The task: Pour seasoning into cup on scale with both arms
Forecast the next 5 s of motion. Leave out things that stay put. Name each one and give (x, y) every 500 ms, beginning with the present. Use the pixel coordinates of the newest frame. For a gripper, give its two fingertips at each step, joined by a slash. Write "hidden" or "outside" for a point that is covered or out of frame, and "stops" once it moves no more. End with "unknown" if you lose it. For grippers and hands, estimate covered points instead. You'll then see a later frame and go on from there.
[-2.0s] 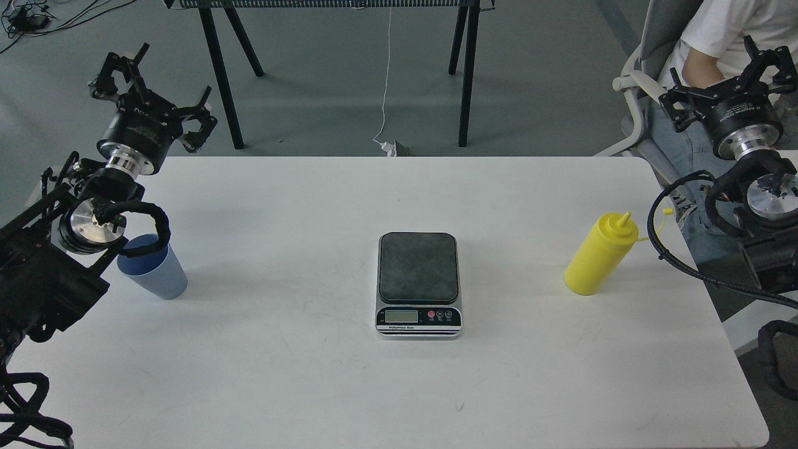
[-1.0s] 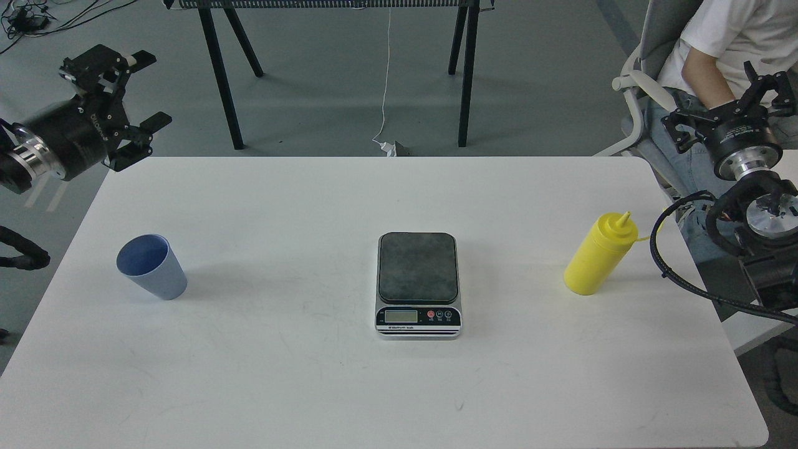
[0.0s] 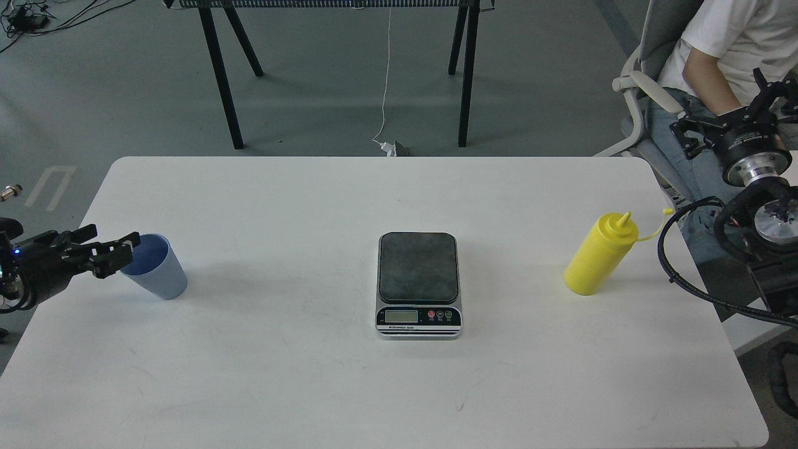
blue plastic cup: (153, 267) (153, 267) (153, 267) (155, 267) (168, 196) (320, 171) (390, 221) (421, 245) (424, 243) (421, 244) (417, 244)
robot's left gripper: (135, 235)/(96, 227) (144, 248)/(116, 243) (135, 247)/(120, 245) (132, 247)/(127, 246) (142, 181)/(138, 180) (308, 142)/(305, 138) (412, 203)/(409, 199) (413, 221)/(409, 216) (418, 221)/(413, 214) (416, 221)/(406, 209) (420, 212)/(396, 186)
robot's right gripper: (755, 71)/(688, 96) (755, 71)/(688, 97) (751, 74)/(685, 101) (753, 75)/(686, 101) (762, 73)/(695, 99) outside/(739, 114) outside/(760, 119) stops

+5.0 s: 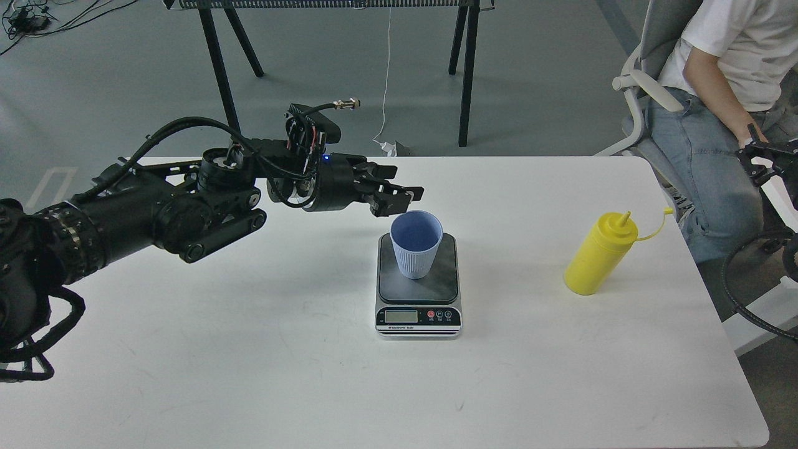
robot's left gripper: (420, 200)/(394, 175) outside/(351, 7) outside outside outside outside outside stops
robot's right gripper: outside/(756, 122) outside/(761, 116) outside/(734, 163) (749, 221)/(685, 246) (673, 262)/(617, 280) (644, 253)/(590, 265) (652, 253)/(601, 262) (629, 248)/(580, 257) (635, 240)/(585, 247) (630, 238)/(581, 245) (622, 233)/(590, 238)

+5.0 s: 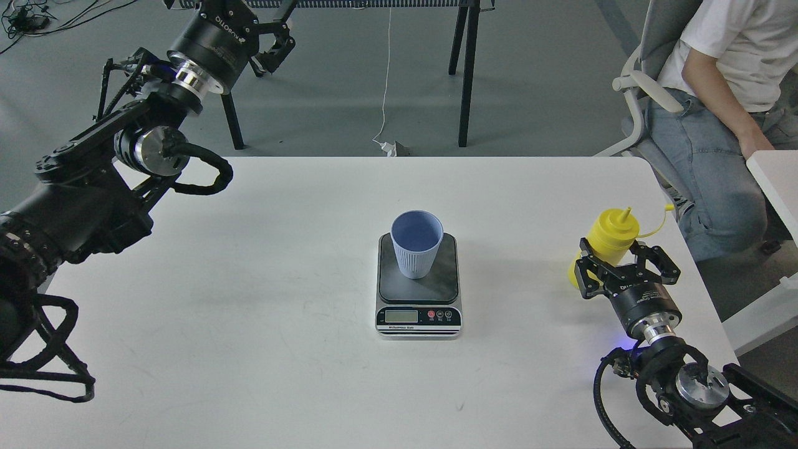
yellow squeeze bottle: (605, 248) (597, 238) (536, 163) (481, 130) (468, 156) (468, 168) (472, 160) (469, 157) (467, 138) (454, 133) (447, 135)
robot's left gripper: outside outside outside outside stops
robot's right gripper: (622, 233)/(590, 238) (608, 222)/(589, 226) (524, 129)/(506, 141) (476, 105)/(461, 123) (461, 140)/(455, 159) (449, 162)/(449, 178) (453, 156)/(456, 171) (445, 159)/(452, 171) (443, 147)/(453, 156) (431, 148)/(443, 153) (429, 152)/(443, 153)

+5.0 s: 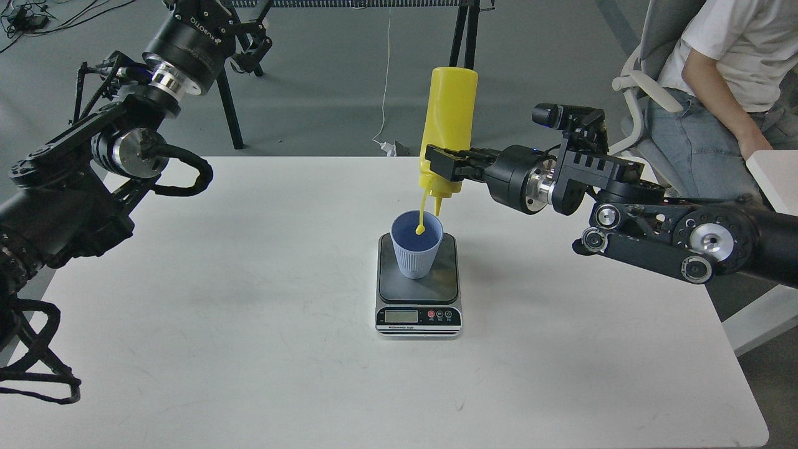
yellow squeeze bottle: (446, 135) (429, 123) (414, 135) (467, 98) (543, 118) (583, 163) (623, 208) (612, 241) (591, 254) (585, 259) (607, 262)
robot's right gripper: (428, 152)/(442, 152) (415, 145)/(430, 140) (401, 161)/(415, 154) (449, 115)/(464, 115) (548, 107)/(554, 121) (584, 130)/(574, 150) (624, 182)/(607, 193) (580, 228)/(564, 235) (588, 234)/(569, 242) (603, 236)/(563, 252) (618, 241)/(570, 260)

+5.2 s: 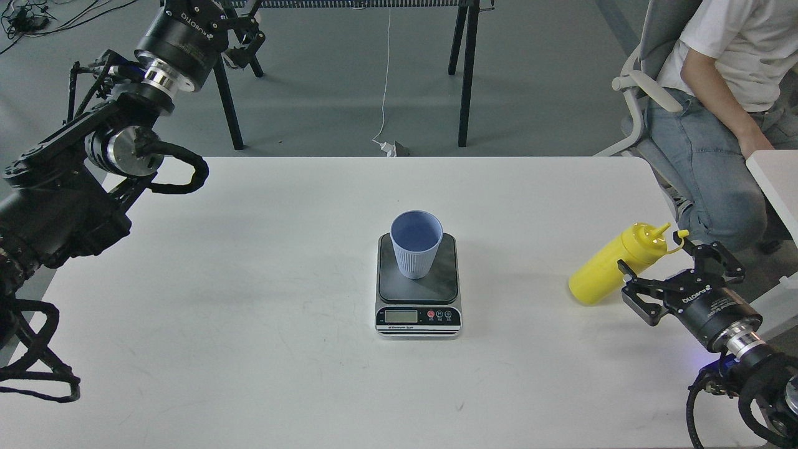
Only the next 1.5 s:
robot's right gripper: (674, 233)/(622, 258) (705, 169)/(650, 206) (706, 81)/(643, 125) outside/(641, 25)

